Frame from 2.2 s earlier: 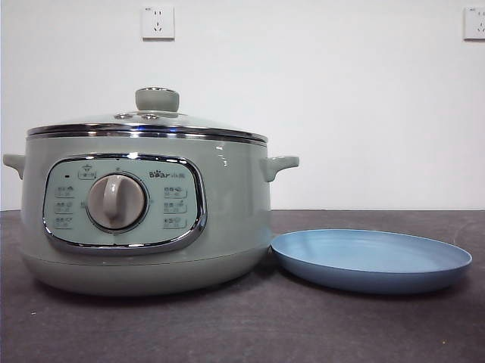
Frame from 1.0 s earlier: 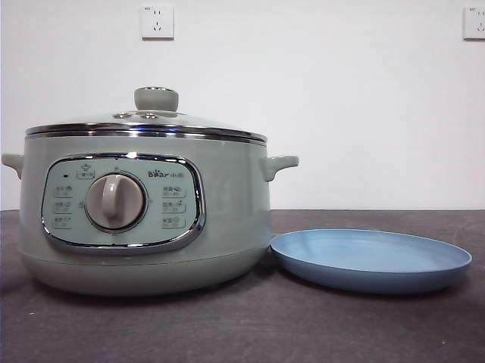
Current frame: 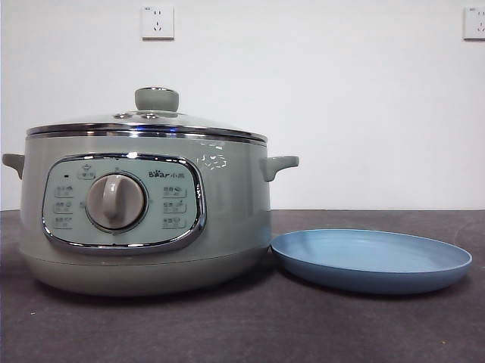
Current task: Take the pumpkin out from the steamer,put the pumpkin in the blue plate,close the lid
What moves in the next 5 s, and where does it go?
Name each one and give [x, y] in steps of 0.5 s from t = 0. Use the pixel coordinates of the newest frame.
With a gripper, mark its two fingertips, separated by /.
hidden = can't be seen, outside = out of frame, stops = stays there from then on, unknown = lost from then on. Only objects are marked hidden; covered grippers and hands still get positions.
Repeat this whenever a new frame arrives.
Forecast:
glass lid with knob: [148, 121] [148, 121] [148, 121] [148, 121] [148, 121] [148, 121] [147, 121] [133, 96] [97, 18] hidden hidden
left gripper: outside outside outside [66, 16]/[100, 3] [115, 57]/[158, 33] [135, 111]/[184, 107] [140, 108]/[182, 108] [137, 107]/[180, 106] outside outside outside
right gripper: outside outside outside outside outside outside outside outside [336, 4]/[390, 18] [194, 18]/[256, 69] [98, 127]/[167, 139]

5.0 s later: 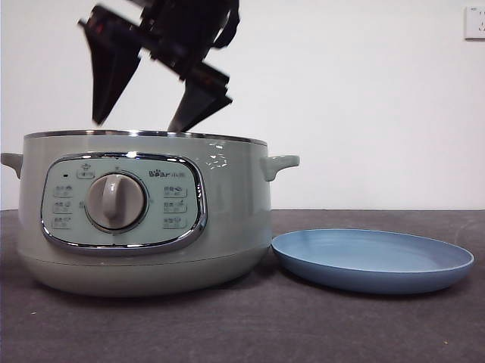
glass lid with knob: hidden hidden hidden hidden hidden hidden hidden [90, 31] [131, 79] [146, 116] [148, 121]
orange toy pumpkin: hidden hidden [198, 89] [377, 98] [378, 187] [381, 236] [383, 240] stops
left gripper: outside outside outside outside outside outside outside outside [123, 56]/[167, 58] [139, 102]/[181, 103] [140, 108]/[192, 104]
right gripper: [98, 124]/[167, 137] [112, 193]/[175, 191] [168, 74]/[232, 84] [345, 89]/[412, 88] [345, 176]/[410, 176] [346, 228]/[410, 226] [344, 195]/[412, 199] [367, 81]/[431, 93] [399, 0]/[454, 11] [408, 0]/[461, 3] [409, 0]/[462, 2]

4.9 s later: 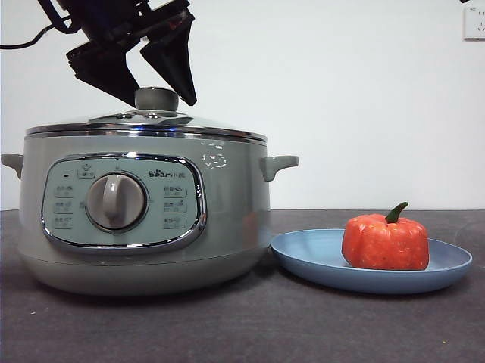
left gripper: [140, 108]/[192, 104] outside outside [70, 15]/[114, 0] outside outside outside outside outside outside outside
right gripper: [409, 0]/[462, 2] outside outside [383, 0]/[433, 8] stops

